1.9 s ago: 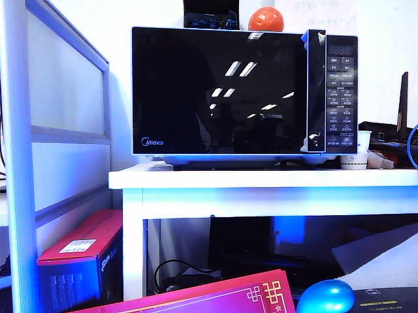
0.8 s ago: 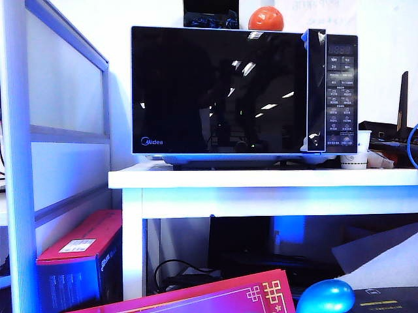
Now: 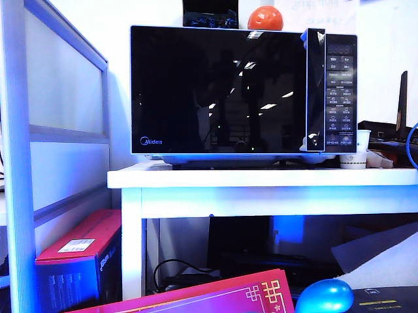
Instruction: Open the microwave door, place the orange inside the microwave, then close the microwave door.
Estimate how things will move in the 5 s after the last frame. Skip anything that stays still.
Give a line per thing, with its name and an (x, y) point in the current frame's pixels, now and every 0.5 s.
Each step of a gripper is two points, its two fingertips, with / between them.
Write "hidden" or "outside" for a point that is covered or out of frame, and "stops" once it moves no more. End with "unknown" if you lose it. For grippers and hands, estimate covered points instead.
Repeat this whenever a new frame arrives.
black microwave door: (229, 91) (229, 91) (229, 91) (229, 91) (229, 91) (232, 90) (231, 89) (229, 88) (229, 87) (233, 85) (235, 85)
right gripper: outside outside (298, 58)/(336, 65) (300, 68)/(331, 73) (302, 72)/(327, 76) (306, 70)/(332, 72) (296, 50)/(330, 56) (291, 40)/(325, 47) (289, 33)/(323, 41) (298, 10)/(331, 19) (298, 8)/(332, 14)

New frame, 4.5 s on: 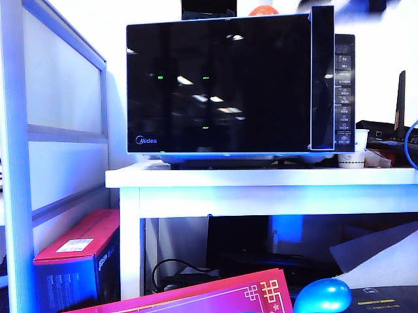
right gripper: (298, 10)/(331, 19) (298, 8)/(332, 15) (300, 18)/(330, 21) outside outside outside (310, 10)/(312, 12) (310, 5)/(327, 21) (309, 1)/(330, 25) outside outside

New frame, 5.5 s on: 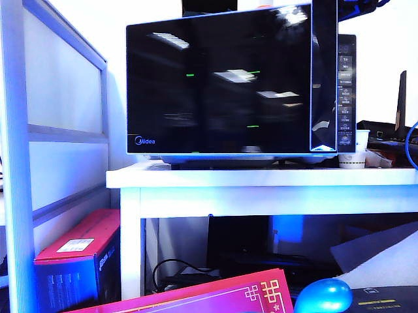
black microwave door: (236, 83) (235, 80) (234, 79) (236, 80) (238, 83) (236, 82) (232, 79) (229, 79) stops

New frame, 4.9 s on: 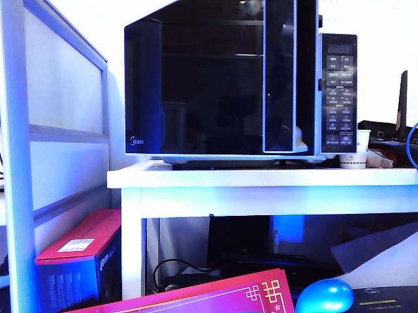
black microwave door: (226, 79) (217, 79) (194, 79) (90, 78) (71, 80) (71, 80) (83, 80) (135, 80) (143, 80) stops
left gripper: outside outside outside outside (182, 27)/(185, 23) (185, 25)/(188, 21) (197, 38)/(200, 35) (199, 38)/(203, 35) stops

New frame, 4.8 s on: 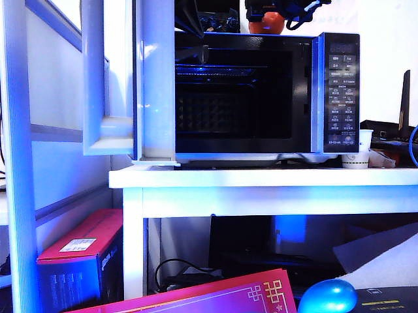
black microwave door: (140, 80) (140, 80) (140, 80) (141, 80) (144, 80) (148, 80) stops
orange: (266, 21) (270, 10) (275, 0) (279, 0) (286, 3) (284, 40) (272, 76) (255, 96) (249, 96) (248, 99) (247, 114)
right gripper: (250, 20)/(283, 18) outside outside outside outside (257, 57)/(305, 53) (250, 74)/(292, 66) (236, 99)/(271, 88) (231, 101)/(263, 89) (230, 104)/(263, 92) (230, 121)/(260, 106)

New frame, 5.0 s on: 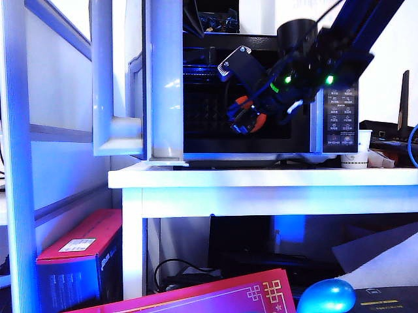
black microwave door: (148, 80) (146, 80) (144, 80) (137, 80) (127, 80) (122, 80) (121, 80) (119, 80) (119, 80) (128, 80) (136, 80)
orange: (247, 114) (242, 112) (235, 113) (229, 115) (233, 119) (249, 124) (242, 124) (235, 125) stops
right gripper: (230, 121)/(261, 106) (225, 120)/(255, 104) (219, 121)/(248, 104) (214, 122)/(242, 107) (210, 124)/(241, 108) (207, 128)/(243, 107) (212, 125)/(250, 110) (222, 117)/(253, 104) (230, 93)/(256, 80) outside outside

